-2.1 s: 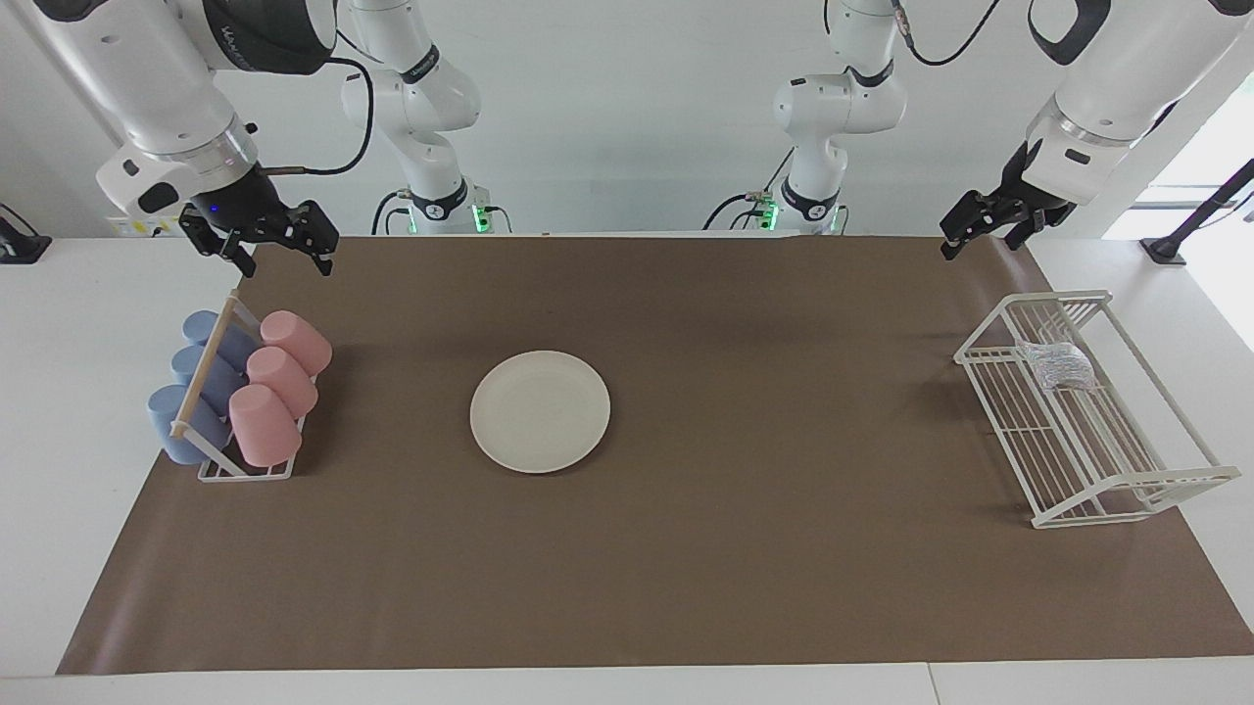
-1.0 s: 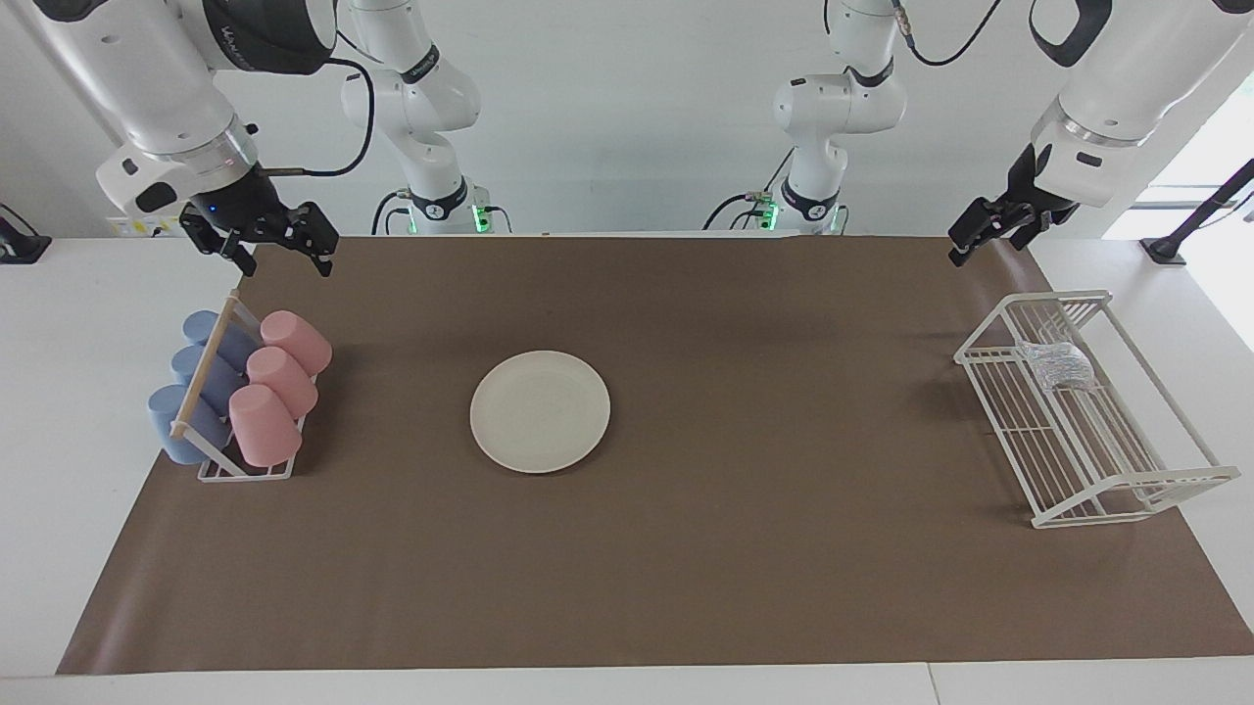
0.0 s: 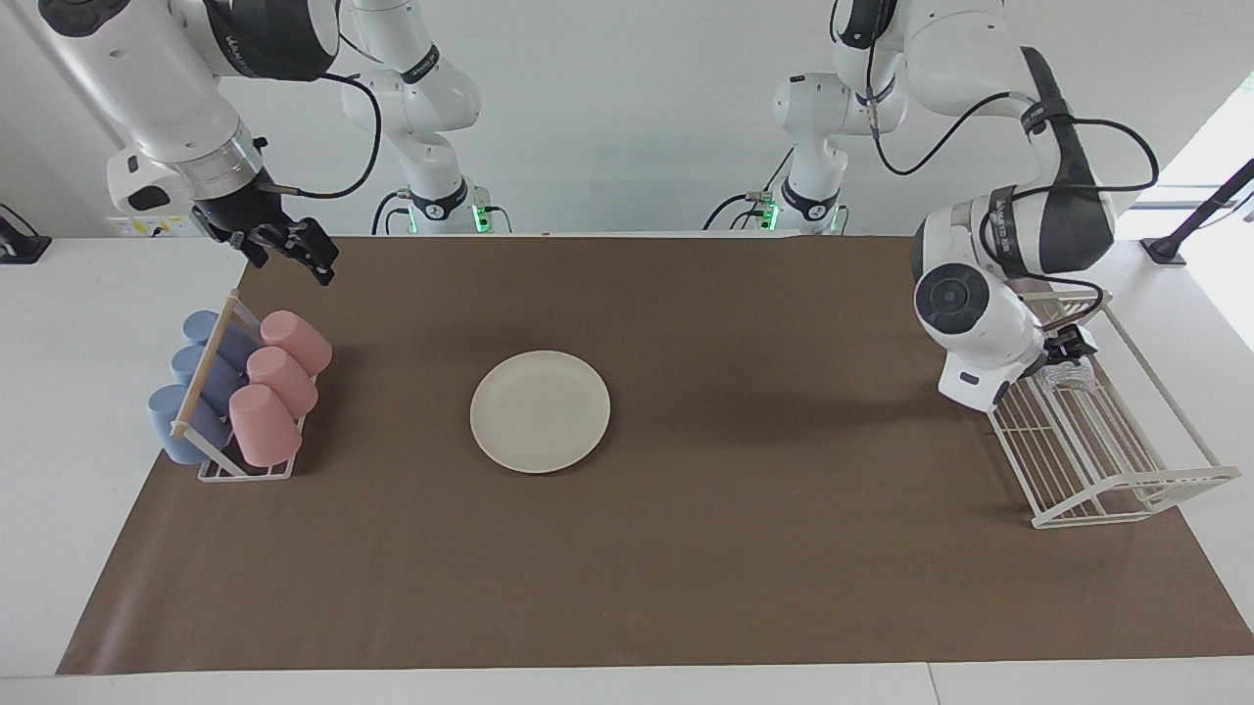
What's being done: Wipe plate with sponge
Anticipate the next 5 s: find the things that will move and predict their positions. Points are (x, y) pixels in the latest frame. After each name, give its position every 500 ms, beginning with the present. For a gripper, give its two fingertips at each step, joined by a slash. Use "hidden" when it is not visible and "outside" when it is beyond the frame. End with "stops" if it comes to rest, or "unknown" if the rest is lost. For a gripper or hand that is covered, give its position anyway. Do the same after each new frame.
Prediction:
silver mesh sponge: (1060, 364) (1060, 364) (1060, 364) (1061, 365) (1023, 354) (933, 324) (882, 278) (806, 239) (727, 228) (697, 214) (672, 201)
robot's left gripper: (1006, 381)/(1074, 359) (1024, 403)/(1093, 386) (1030, 391)/(1087, 377) (1056, 378)/(1061, 377) (1039, 375)/(1044, 374) (951, 333)/(955, 331) (910, 289)/(911, 289) (830, 249)/(831, 250) (748, 234)/(748, 237) (709, 208)/(709, 212) (695, 206)/(695, 210)
robot's right gripper: (265, 263)/(326, 280) (276, 257)/(327, 285) (292, 252)/(336, 286) (321, 249)/(358, 284) (333, 247)/(367, 283) (342, 245)/(374, 283) (395, 229)/(420, 272) (464, 211)/(487, 255) (552, 179)/(579, 219) (554, 183)/(581, 222) (600, 169)/(620, 207)

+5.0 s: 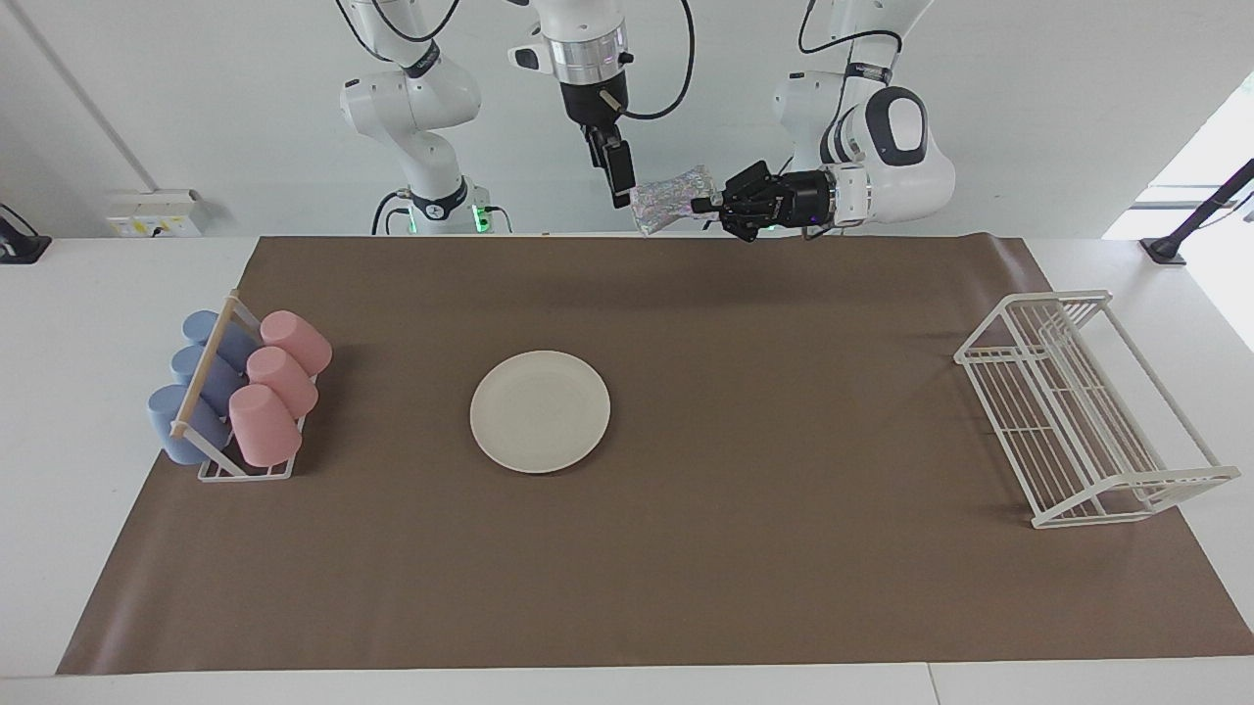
silver mesh sponge: (670, 200) (670, 200) (670, 200) (670, 200) (670, 200) (670, 201) (664, 202) (633, 257) (581, 346) (552, 389) (544, 398)
robot's left gripper: (695, 206)/(694, 210) (693, 206)/(693, 209) (693, 205)/(693, 208) (693, 205)/(693, 208) (693, 205)/(693, 208) (692, 204)/(692, 207) (689, 197)/(688, 209) (703, 177)/(694, 224) (692, 190)/(691, 235) (697, 211)/(707, 248) (727, 236)/(748, 263)
robot's right gripper: (603, 167)/(623, 205) (640, 157)/(657, 197) (649, 176)/(666, 213) (647, 197)/(665, 234) (657, 194)/(676, 228) (669, 209)/(675, 220) (663, 213)/(666, 217) (632, 255)/(635, 260) (584, 368)/(587, 372) (555, 399)/(558, 403) (505, 419)/(509, 422)

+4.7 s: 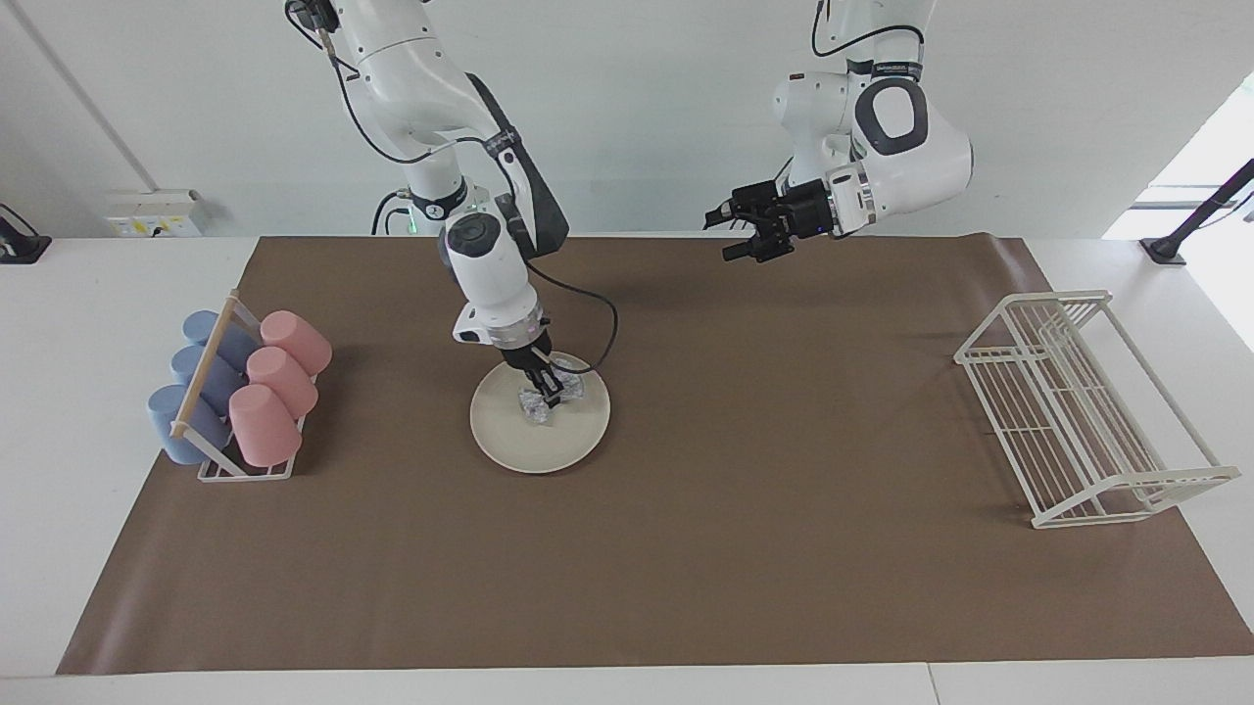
silver mesh sponge: (551, 394) (539, 400) (542, 402) (549, 403) (523, 415) (562, 401) (556, 388) (546, 331) (565, 234) (598, 180) (611, 170)
robot's left gripper: (708, 222)/(723, 255) (741, 245)/(766, 270) (782, 269)/(817, 285) (806, 280)/(849, 291) (808, 282)/(851, 292) (818, 286)/(860, 294) (817, 286)/(859, 294) (808, 281)/(842, 291) (781, 242)/(793, 262) (732, 193)/(736, 226) (680, 173)/(684, 210)
robot's right gripper: (548, 403)/(551, 406) (502, 420)/(505, 424) (555, 408)/(558, 411) (536, 418)/(540, 421) (515, 425)/(519, 429) (560, 408)/(563, 412) (557, 408)/(560, 412) (542, 347)/(546, 352) (555, 227)/(558, 232) (605, 187)/(607, 192) (609, 186)/(611, 190)

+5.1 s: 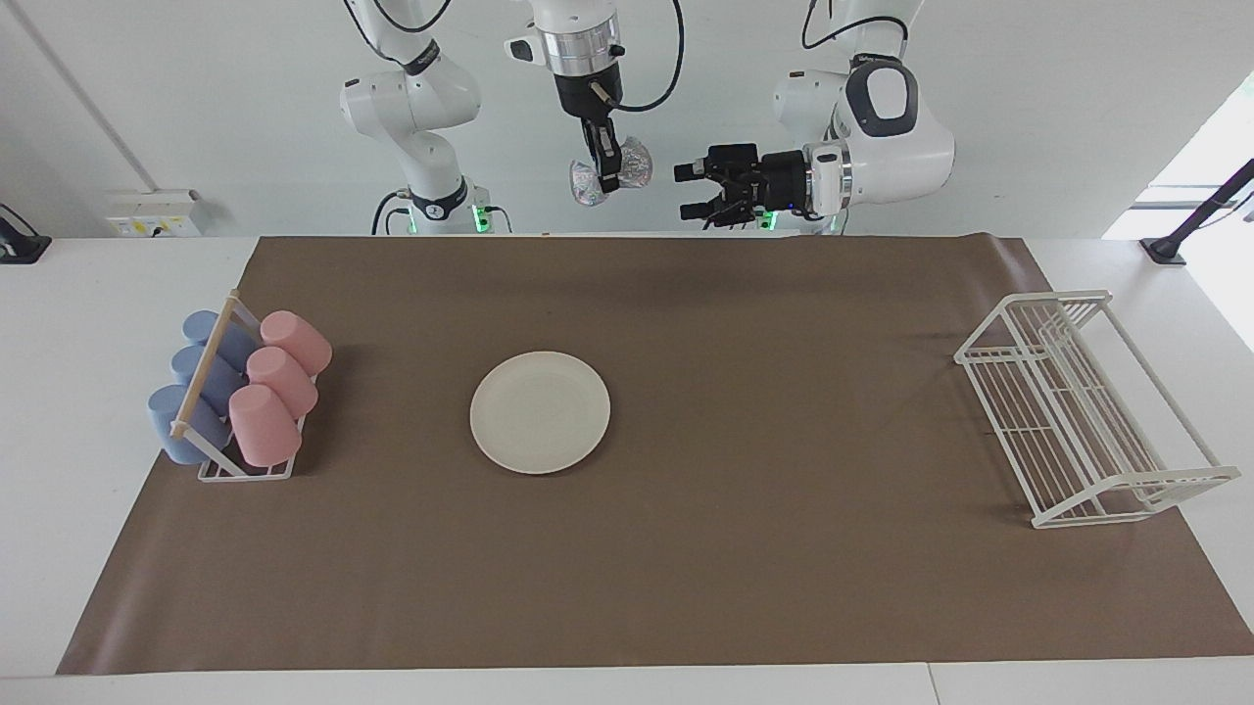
silver mesh sponge: (611, 170) (611, 170) (611, 170) (609, 170) (608, 169) (615, 178) (658, 209) (710, 239) (775, 262) (854, 281) (943, 288)
robot's left gripper: (676, 173)/(680, 210) (649, 169)/(655, 204) (639, 174)/(641, 187) (638, 175)/(638, 176) (638, 173)/(638, 175) (644, 182)/(644, 183) (686, 213)/(686, 214) (728, 242)/(729, 242) (783, 266)/(785, 265) (852, 278)/(854, 277) (936, 289)/(938, 287)
robot's right gripper: (609, 186)/(611, 191) (609, 186)/(611, 191) (609, 186)/(611, 191) (609, 185)/(611, 190) (602, 175)/(613, 200) (526, 204)/(572, 228) (441, 241)/(501, 251) (372, 267)/(438, 263) (315, 300)/(387, 290) (291, 299)/(362, 291) (285, 277)/(354, 276)

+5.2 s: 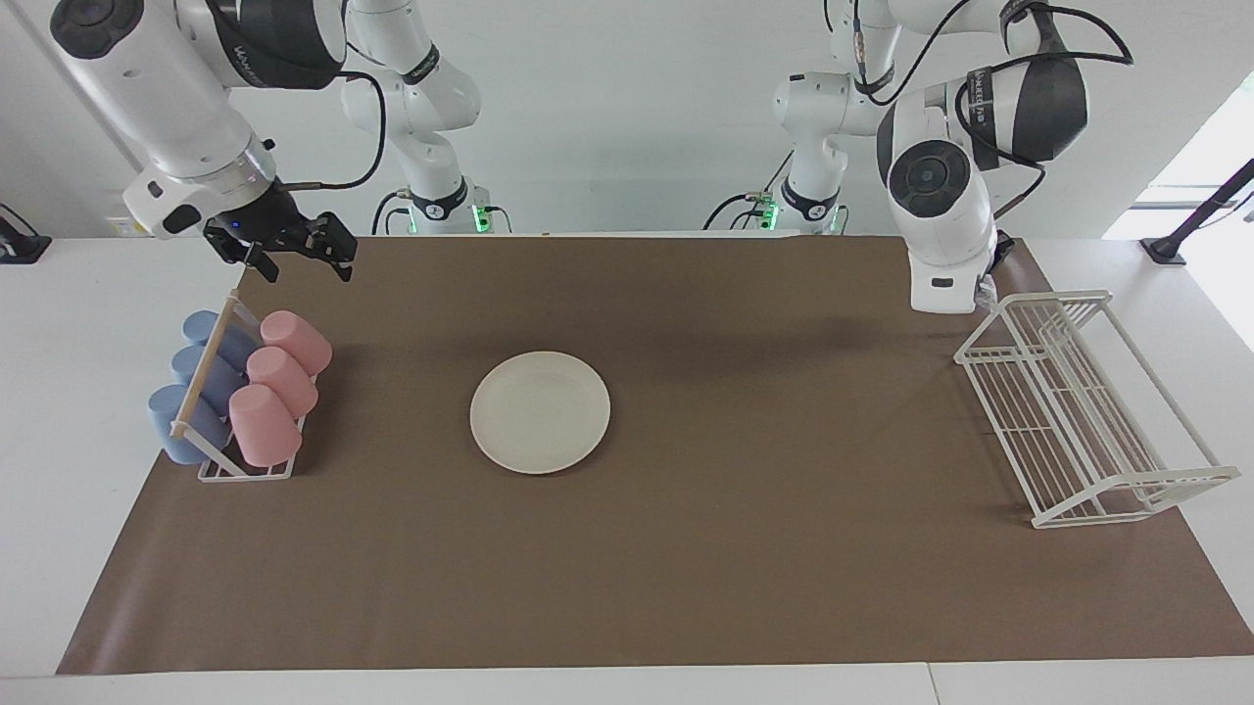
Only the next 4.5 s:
silver mesh sponge: (984, 290) (1030, 325) (1058, 372) (1070, 382) (1070, 386) (1072, 390) (1070, 388) stops
robot's left gripper: (969, 289)/(972, 287) (1015, 320)/(1017, 318) (1045, 384)/(1047, 382) (1061, 391)/(1064, 389) (1059, 398)/(1066, 392) (1040, 413)/(1092, 374) (1018, 415)/(1073, 374) (995, 376)/(1046, 341) (946, 292)/(1001, 277) (935, 267)/(990, 255)
robot's right gripper: (278, 277)/(346, 276) (252, 278)/(320, 279) (258, 283)/(327, 283) (264, 284)/(334, 282) (264, 283)/(334, 281) (262, 273)/(332, 272) stops

